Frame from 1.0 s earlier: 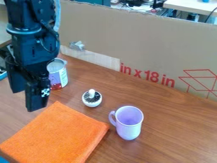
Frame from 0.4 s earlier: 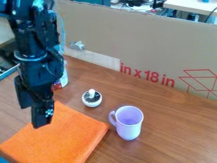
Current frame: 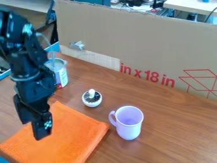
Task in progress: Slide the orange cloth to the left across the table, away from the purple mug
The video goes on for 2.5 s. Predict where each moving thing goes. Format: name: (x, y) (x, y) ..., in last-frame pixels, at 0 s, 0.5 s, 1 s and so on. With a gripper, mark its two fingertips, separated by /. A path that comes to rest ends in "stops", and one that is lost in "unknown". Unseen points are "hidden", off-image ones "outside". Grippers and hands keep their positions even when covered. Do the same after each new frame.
orange cloth: (55, 137) (52, 135) (48, 132) (37, 127) (21, 120) (8, 115)
black robot gripper: (43, 138)/(27, 123) (45, 143)/(29, 127) (47, 148)/(31, 132) (37, 144)/(24, 128) (19, 134)/(11, 119) (5, 127)/(0, 112)

